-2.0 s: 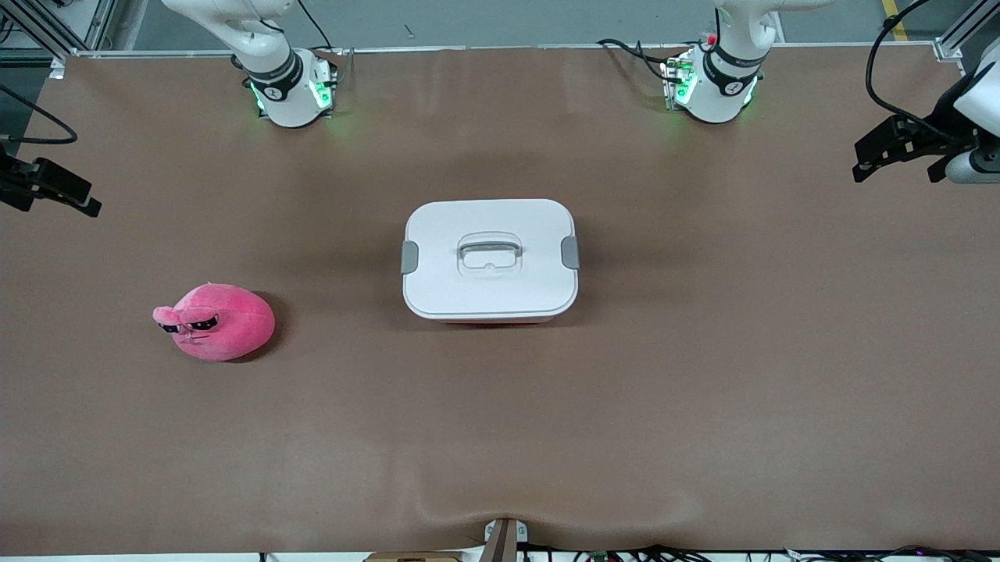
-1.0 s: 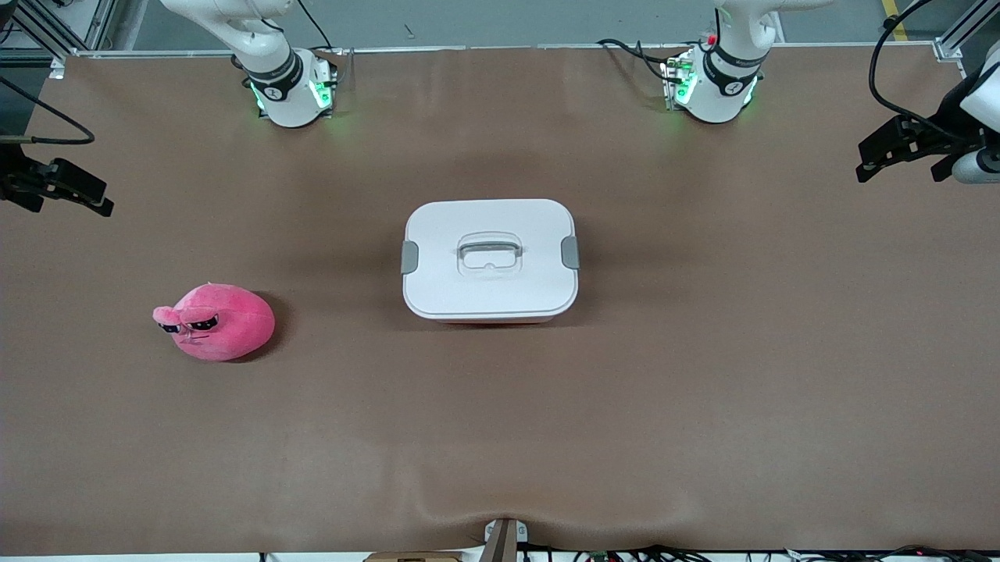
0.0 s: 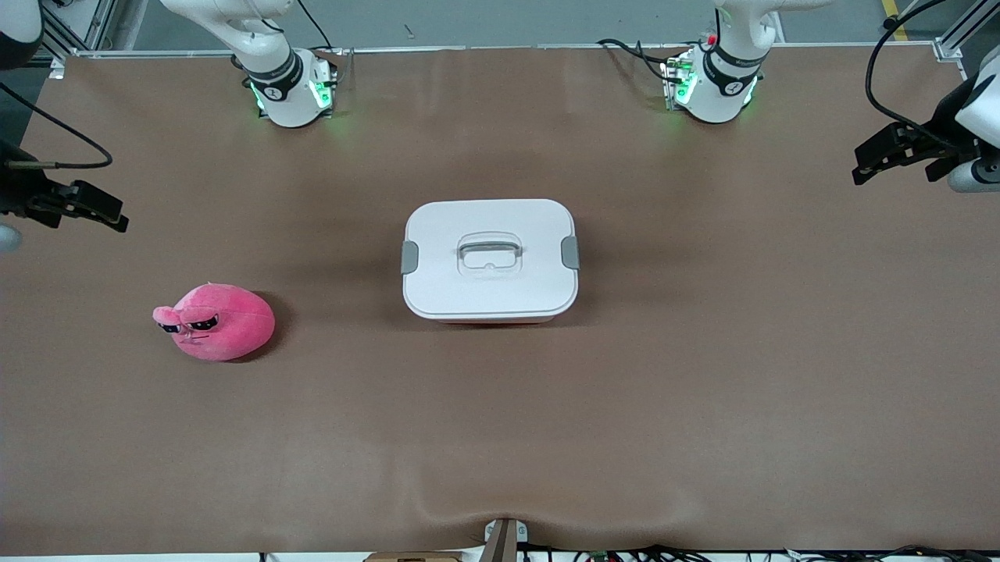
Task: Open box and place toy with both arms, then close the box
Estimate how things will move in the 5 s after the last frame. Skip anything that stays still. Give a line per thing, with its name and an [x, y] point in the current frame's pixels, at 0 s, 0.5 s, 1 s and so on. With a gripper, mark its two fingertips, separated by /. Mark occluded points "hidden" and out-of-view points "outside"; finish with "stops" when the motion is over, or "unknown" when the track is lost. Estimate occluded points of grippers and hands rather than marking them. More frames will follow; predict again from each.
robot's left gripper: [857, 180]/[925, 177] [828, 173]/[887, 157] [770, 175]/[821, 145] [712, 188]/[753, 148] [648, 211]/[675, 166] [582, 219]/[595, 177] [522, 229]/[529, 192] [495, 244]/[495, 210] [490, 255]/[490, 221] [490, 260]/[490, 229] [489, 257]/[489, 237]
robot's right gripper: [60, 222]/[123, 226] [99, 261]/[157, 264] [137, 300]/[190, 302] [166, 320]/[214, 322] [166, 320]/[214, 318] [177, 314]/[215, 313] [184, 312]/[205, 311] [192, 308]/[196, 308] [182, 301]/[185, 301] [161, 298]/[163, 297] [147, 299]/[150, 298]

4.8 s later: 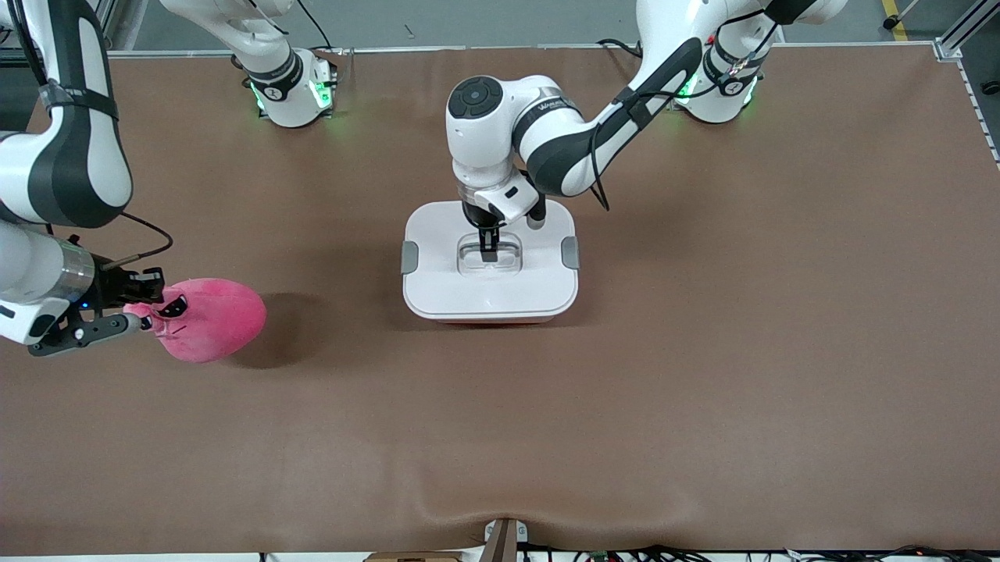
white box lid with grey handle: [489, 258] [489, 258] [487, 259] [505, 246] [580, 252] [679, 275] [716, 261] [720, 240] [718, 232] [714, 231] [711, 230]
pink plush toy: [205, 318] [199, 317] [192, 310] [201, 308] [251, 299] [321, 283] [372, 283] [390, 275] [407, 258] [416, 255] [425, 252]
robot's left gripper: [490, 259]/[490, 233] [489, 252]/[489, 243] [486, 250]/[486, 248] [494, 230]/[494, 227] [579, 247]/[580, 244] [691, 275]/[692, 272] [730, 268]/[732, 265] [736, 237]/[738, 234] [735, 236]/[737, 232] [726, 234]/[728, 230] [726, 234]/[727, 230]
robot's right gripper: [155, 298]/[158, 297] [140, 296]/[143, 295] [144, 286]/[146, 285] [149, 287]/[151, 286] [200, 261]/[203, 259] [288, 249]/[289, 247] [350, 247]/[350, 244] [368, 245]/[368, 243] [392, 231]/[392, 228] [402, 225]/[402, 223] [408, 223]/[408, 220]

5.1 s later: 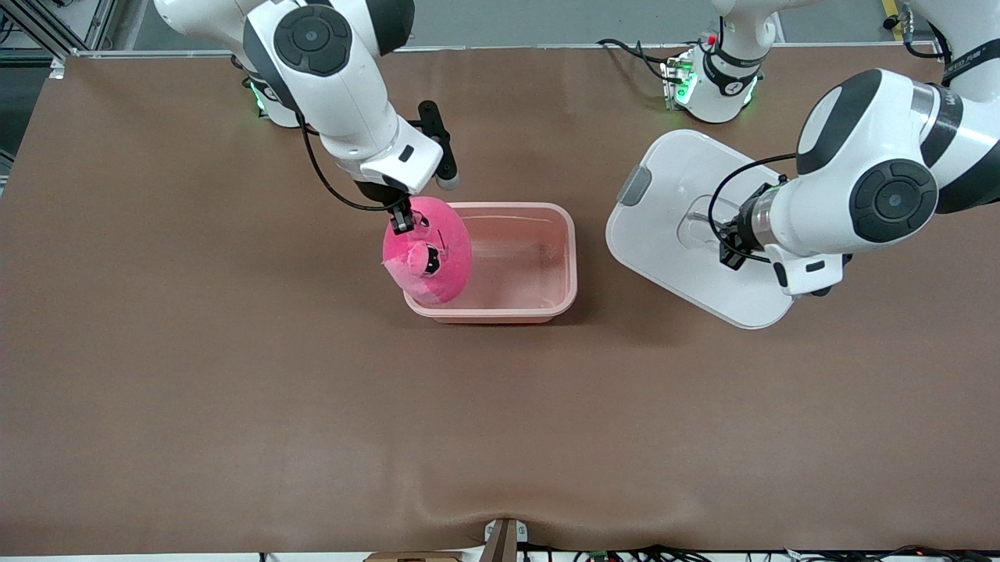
white box lid with grey handle: [709, 229] [709, 229] [708, 228] [707, 228] [698, 227] [650, 235] [582, 245] [531, 258] [503, 262] [498, 262] [493, 261]
pink plush toy: [428, 251] [432, 251] [437, 252] [487, 264] [508, 270] [508, 270] [508, 270] hidden hidden hidden hidden
robot's left gripper: [725, 233]/[727, 230] [723, 233]/[725, 229] [723, 233]/[725, 229] [723, 233]/[725, 229] [715, 232]/[717, 228] [662, 236]/[663, 233] [588, 243]/[588, 240] [532, 251]/[532, 248] [503, 252]/[503, 249] [496, 252]/[497, 249] [491, 250]/[491, 247]
robot's right gripper: [409, 222]/[409, 220] [420, 219]/[419, 216] [420, 219]/[420, 217] [420, 232]/[415, 209] [415, 244]/[406, 196] [307, 252]/[313, 198] [174, 267]/[200, 212] [99, 252]/[155, 213] [30, 233]/[94, 223] [33, 221]/[94, 218] [27, 227]/[93, 223]

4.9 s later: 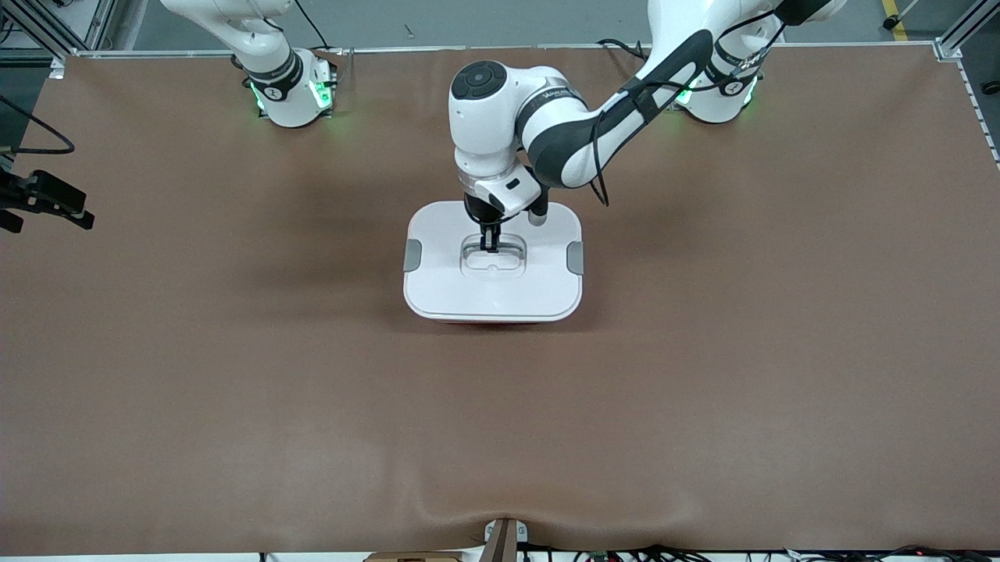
robot's left gripper: [492, 250]/[492, 248] [487, 251]/[488, 248] [487, 252]/[487, 249] [489, 252]/[489, 250] [489, 252]/[489, 249] [489, 251]/[489, 249] [489, 252]/[489, 249] [489, 252]/[489, 249] [491, 253]/[491, 248] [495, 272]/[496, 240] [531, 288]/[528, 245]

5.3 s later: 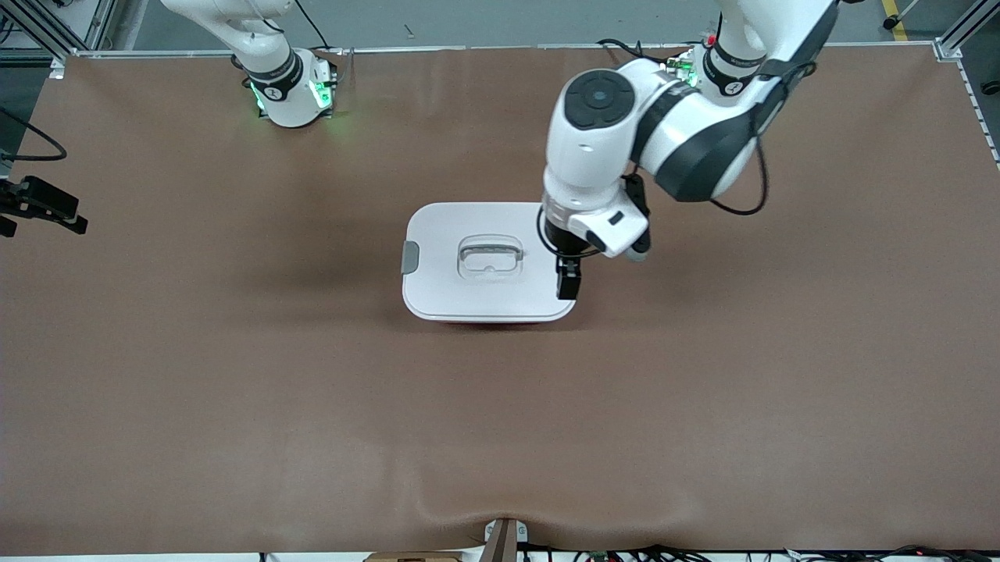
robot's left gripper: [563, 294]/[562, 246] [618, 292]/[630, 241] [653, 282]/[688, 240] [734, 270]/[789, 250] [785, 271]/[846, 261] [792, 263]/[855, 252] [823, 244]/[889, 231] [839, 215]/[907, 202] [848, 190]/[913, 178] [842, 186]/[909, 182] [836, 184]/[904, 183]

